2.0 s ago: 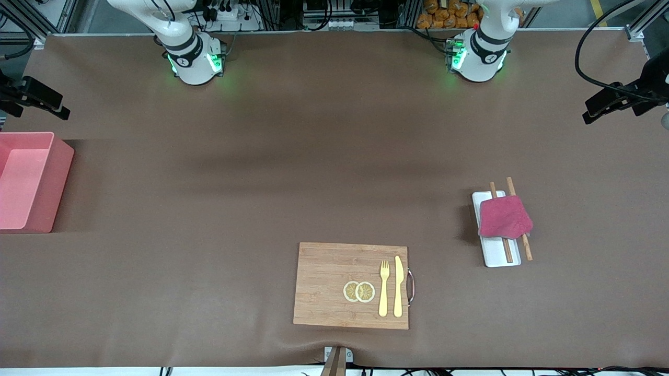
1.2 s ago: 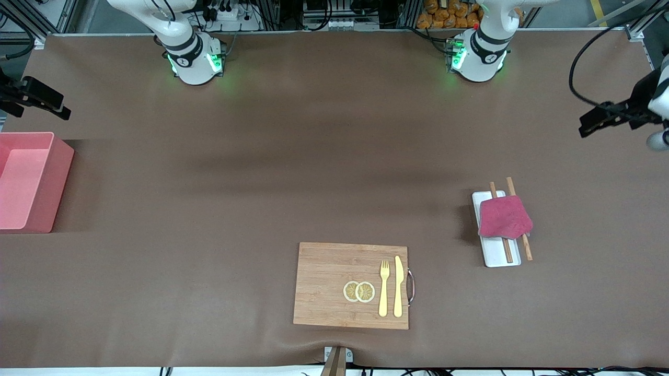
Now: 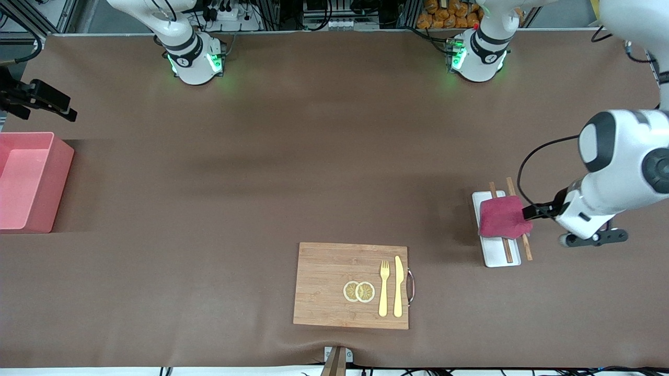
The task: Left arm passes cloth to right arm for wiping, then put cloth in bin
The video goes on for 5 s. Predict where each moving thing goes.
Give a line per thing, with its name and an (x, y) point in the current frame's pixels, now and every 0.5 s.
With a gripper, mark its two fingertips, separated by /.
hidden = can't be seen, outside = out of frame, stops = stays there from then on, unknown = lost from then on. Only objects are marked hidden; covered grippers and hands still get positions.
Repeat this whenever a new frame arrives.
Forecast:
magenta cloth: (505, 216) (505, 216) (504, 216) (502, 219) (455, 219) (375, 215) (319, 213) (284, 206) (279, 205) (277, 200) (275, 196)
robot's left gripper: (526, 218)/(558, 214) (512, 226)/(532, 224) (517, 226)/(525, 226) (521, 229)/(523, 229) (475, 224)/(476, 224) (392, 210)/(393, 210) (325, 205)/(326, 205) (284, 194)/(285, 193) (280, 191)/(281, 190) (279, 190)/(280, 189) (276, 187)/(277, 186)
robot's right gripper: (31, 116)/(74, 118) (38, 120)/(80, 121) (89, 146)/(128, 143) (151, 168)/(185, 163) (194, 174)/(222, 171) (224, 162)/(248, 171) (235, 165)/(259, 176) (258, 192)/(279, 209) (248, 211)/(262, 232) (251, 209)/(266, 229) (263, 202)/(269, 206)

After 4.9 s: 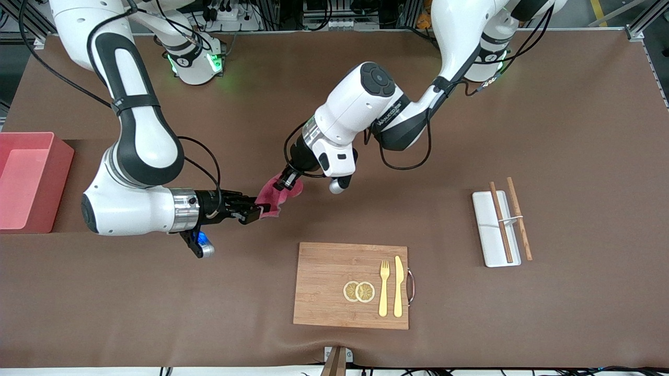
magenta cloth: (277, 195) (265, 200) (248, 205) (192, 208) (137, 211) (81, 210) (94, 208) (134, 205) (174, 202) (125, 188) (55, 177)
robot's left gripper: (276, 187)/(277, 186) (276, 189)/(277, 187) (295, 205)/(302, 184) (408, 204)/(418, 171) (491, 182)/(515, 156) (546, 170)/(583, 156) (580, 147)/(623, 141) stops
robot's right gripper: (262, 201)/(270, 207) (265, 201)/(265, 201) (242, 201)/(243, 201) (178, 210)/(179, 210) (108, 208)/(109, 208) (41, 199)/(42, 199) (85, 210)/(85, 209) (164, 207)/(164, 207) (161, 194)/(162, 194) (101, 174)/(101, 173) (20, 165)/(21, 164)

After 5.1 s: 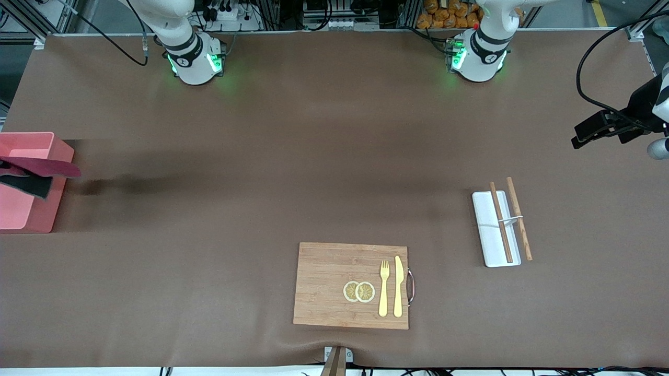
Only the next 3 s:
magenta cloth: (36, 174) (4, 174) (9, 188) (14, 202) stops
robot's right gripper: (3, 165)/(4, 164) outside outside outside (18, 184)/(56, 170) (64, 162)/(105, 156) (56, 130)/(98, 128)

